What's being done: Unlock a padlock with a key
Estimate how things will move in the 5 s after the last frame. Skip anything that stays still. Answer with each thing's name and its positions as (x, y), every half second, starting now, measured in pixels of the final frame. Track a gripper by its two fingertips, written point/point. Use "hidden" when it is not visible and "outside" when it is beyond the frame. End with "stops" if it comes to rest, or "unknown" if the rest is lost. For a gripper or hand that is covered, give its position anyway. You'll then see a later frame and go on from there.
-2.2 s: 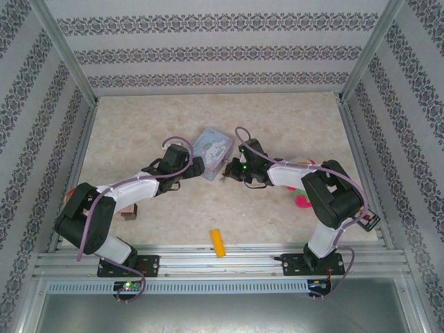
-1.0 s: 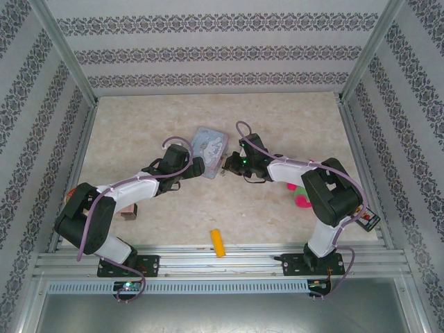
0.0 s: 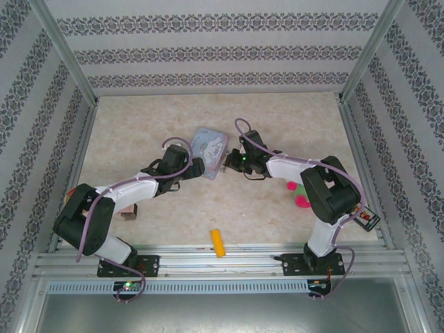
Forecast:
small black padlock: (226, 162) (234, 162) (245, 174) (255, 180) (260, 178) (256, 179) stops
small silver key with ring: (224, 170) (232, 171) (244, 182) (254, 188) (260, 185) (258, 186) (259, 186) (262, 185) (261, 185) stops
robot's left gripper: (180, 168)/(202, 164) (173, 168)/(194, 162) (166, 160)/(187, 154) (164, 159)/(186, 152) (165, 160)/(187, 153) (166, 162)/(187, 155) (166, 164)/(187, 157) (166, 165)/(188, 158) (166, 165)/(188, 158) (167, 165)/(188, 158) (177, 167)/(195, 157)
robot's right gripper: (227, 161)/(227, 161) (234, 160)/(235, 160) (244, 173)/(245, 173) (252, 181)/(253, 181) (262, 177)/(263, 177) (257, 178)/(258, 178) (256, 175)/(258, 174) (258, 176)/(260, 175) (255, 177)/(260, 175) (248, 174)/(257, 171) (233, 136)/(244, 135)

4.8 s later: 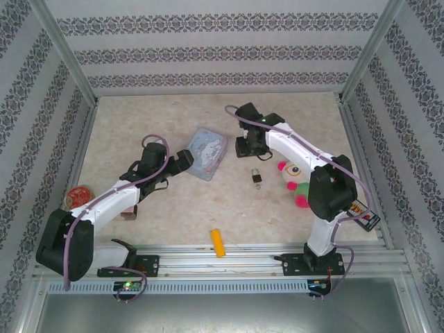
robot's left gripper: (172, 164)/(191, 155) (183, 170)/(199, 160) (192, 168)/(202, 161) (191, 157)/(199, 151) (191, 154)/(199, 149) (190, 159)/(197, 153) (174, 153)/(190, 143) (133, 155)/(157, 149) (124, 156)/(148, 154) (136, 158)/(159, 159) (138, 151)/(161, 153)
robot's right gripper: (241, 152)/(252, 150) (219, 126)/(231, 125) (217, 133)/(224, 134) (226, 148)/(234, 150) (225, 159)/(234, 161) (223, 155)/(232, 157) (234, 152)/(249, 154) (267, 154)/(293, 154) (292, 153)/(319, 155) (296, 151)/(322, 155) (297, 153)/(321, 156)

